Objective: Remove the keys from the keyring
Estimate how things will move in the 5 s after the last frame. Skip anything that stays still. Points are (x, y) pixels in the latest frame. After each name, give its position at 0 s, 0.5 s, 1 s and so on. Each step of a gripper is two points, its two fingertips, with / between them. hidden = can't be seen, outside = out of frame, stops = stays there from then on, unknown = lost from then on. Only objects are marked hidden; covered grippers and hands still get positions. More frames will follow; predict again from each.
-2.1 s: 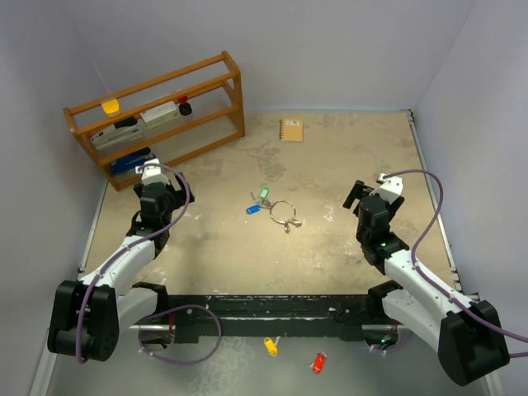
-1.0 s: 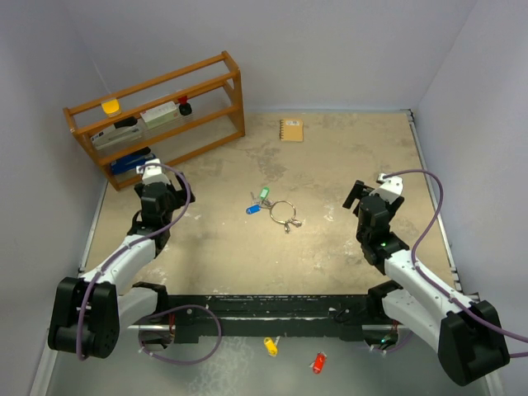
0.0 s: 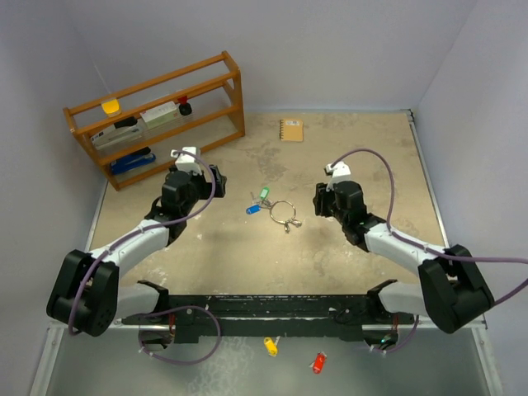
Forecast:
large metal keyring with clips: (283, 214) (283, 214) (283, 214) (281, 212) (279, 206) (277, 191) (275, 177) (270, 170) (266, 173) stops
key with blue tag: (254, 209) (254, 209) (254, 209) (254, 209) (255, 208) (276, 206) (285, 199) (254, 182) (257, 189) (271, 200) (266, 201)
key with green tag: (263, 195) (263, 195) (263, 195) (263, 194) (264, 193) (277, 195) (282, 193) (259, 182) (264, 190) (281, 201) (277, 201)
robot's left gripper: (199, 177)/(225, 178) (208, 178)/(226, 179) (209, 175)/(223, 176) (206, 173)/(219, 175) (212, 179)/(218, 179) (227, 174)/(235, 177) (248, 177)/(258, 190) (252, 173)/(265, 192) (254, 169)/(267, 186) (256, 170)/(264, 179) (262, 175)/(263, 177)
robot's right gripper: (314, 199)/(324, 197) (298, 216)/(306, 212) (292, 222)/(300, 219) (294, 219)/(294, 219) (286, 199)/(286, 199) (281, 176)/(281, 176) (276, 168)/(276, 168) (272, 167)/(272, 166) (269, 168)/(269, 168) stops

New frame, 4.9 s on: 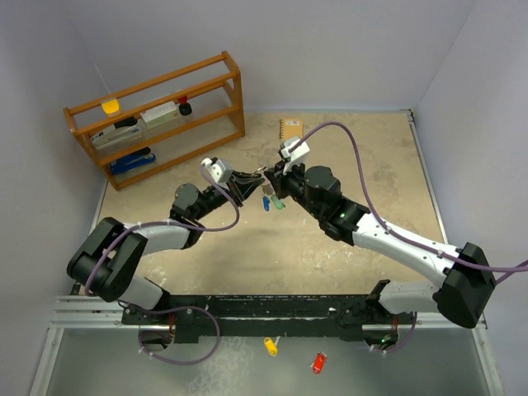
large metal keyring with clips: (266, 176) (261, 171) (256, 166) (254, 163) (256, 164) (256, 164) (255, 163) (263, 170) (282, 186) (276, 182) (269, 187)
key with blue tag: (266, 201) (258, 194) (249, 187) (248, 186) (249, 187) (249, 188) (248, 187) (247, 186) hidden (288, 206) (266, 203)
key with green tag: (277, 201) (268, 194) (257, 185) (256, 184) (256, 184) (257, 183) (257, 182) (256, 181) hidden hidden hidden
robot's left gripper: (262, 176)/(263, 177) (247, 163)/(248, 164) (245, 161)/(246, 163) (248, 160)/(250, 161) (249, 160)/(251, 162) (249, 160)/(251, 162) (248, 159)/(250, 161) (242, 154)/(248, 158) (234, 148)/(251, 161) (252, 159)/(264, 172) (263, 167)/(273, 193)
robot's right gripper: (266, 170)/(266, 170) (264, 170)/(273, 164) (268, 185)/(281, 176) (259, 190)/(269, 181) (254, 191)/(263, 183) (255, 182)/(262, 177) (254, 179)/(255, 178) (258, 179)/(258, 179) (280, 171)/(280, 171) (281, 167)/(281, 167) (280, 175)/(280, 175)

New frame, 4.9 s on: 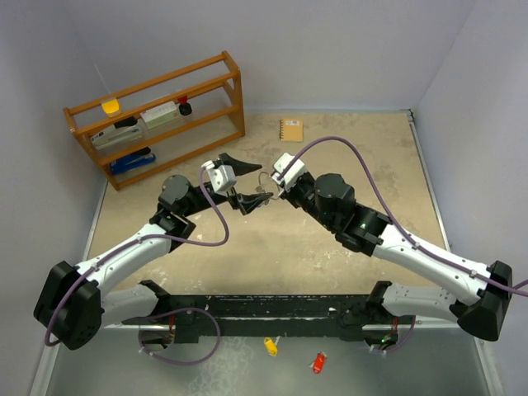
large metal keyring with clips: (268, 186) (276, 187) (279, 191) (275, 194) (272, 198) (277, 200) (275, 199) (274, 199) (272, 200) (272, 200) (276, 202)
key with blue tag: (263, 201) (284, 214) (294, 214) (274, 211) (259, 214) (283, 224) (286, 222) (278, 218) (273, 223) (273, 221) (281, 224)
robot's left gripper: (262, 167)/(273, 192) (266, 169)/(275, 195) (270, 174)/(275, 198) (278, 179)/(280, 195) (281, 183)/(282, 194) (282, 186)/(282, 191) (282, 188)/(282, 191) (282, 187)/(282, 195) (282, 190)/(282, 194) (282, 191)/(282, 194) (282, 198)/(281, 204)

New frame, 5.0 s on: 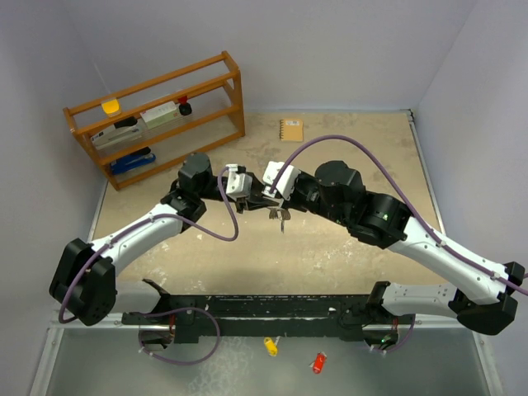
large metal keyring with clips: (276, 202) (267, 196) (272, 197) (278, 195) (273, 192) (273, 194) (277, 200) stops
key with blue tag: (282, 224) (263, 215) (268, 217) (277, 210) (276, 210) (273, 209) (282, 222) (281, 224) (279, 219) stops
robot's left gripper: (281, 199)/(281, 204) (280, 191)/(277, 212) (281, 176)/(282, 193) (282, 177)/(282, 194) (281, 181)/(281, 195) (283, 181)/(282, 192) (284, 185)/(283, 191) (284, 180)/(283, 186) stops

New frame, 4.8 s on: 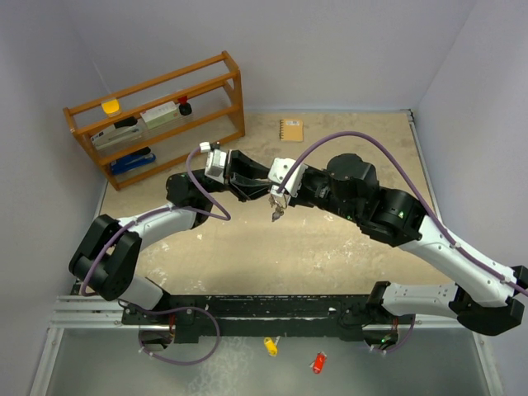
large metal keyring with clips: (277, 196) (278, 196) (279, 196) (279, 194) (277, 187) (276, 183) (274, 181) (270, 178) (260, 142) (253, 154) (250, 163)
key with blue tag: (276, 215) (280, 219) (286, 219) (287, 216) (282, 209) (280, 205) (280, 202) (277, 198) (257, 154) (256, 174) (252, 186)
robot's left gripper: (284, 175)/(283, 185) (284, 177)/(283, 183) (284, 179)/(284, 181) (284, 176)/(284, 178) (285, 168)/(285, 170) (284, 162)/(284, 164) (283, 157)/(283, 159) (278, 155)/(279, 157) (256, 127)/(258, 128) (248, 136)/(249, 137) (248, 146)/(249, 147)
robot's right gripper: (283, 174)/(283, 174) (282, 173)/(282, 173) (282, 173)/(282, 173) (283, 172)/(283, 172) (286, 169)/(286, 169) (285, 167)/(285, 167) (284, 165)/(284, 165) (277, 166)/(277, 166) (260, 208)/(260, 208) (306, 165)/(306, 165) (323, 190)/(323, 190)

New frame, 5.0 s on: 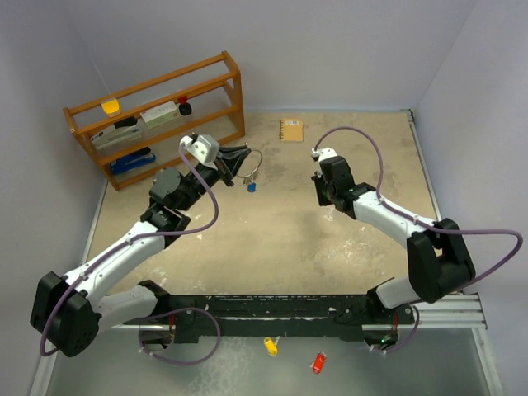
large metal keyring with clips: (250, 164) (252, 167) (253, 166) (254, 165) (256, 163) (256, 163) (256, 162) (267, 178) (274, 181) (283, 187) (280, 183)
key with blue tag: (252, 186) (254, 190) (257, 188) (259, 187) (261, 186) (261, 183) (261, 181) (273, 177) (286, 170) stops
robot's left gripper: (248, 147)/(249, 148) (251, 149)/(252, 150) (252, 150)/(254, 152) (252, 144)/(253, 146) (251, 144)/(252, 145) (251, 142)/(252, 143) (252, 142)/(253, 143) (251, 141)/(255, 145) (250, 140)/(262, 151) (270, 155)/(280, 176) (274, 165)/(278, 178)
robot's right gripper: (322, 194)/(322, 194) (307, 196)/(324, 192) (292, 194)/(309, 184) (261, 213)/(272, 194) (258, 195)/(270, 178) (259, 185)/(266, 175) (259, 180)/(260, 179) (268, 176)/(268, 176) (291, 165)/(291, 165) (286, 164)/(286, 164) (286, 168)/(286, 168)

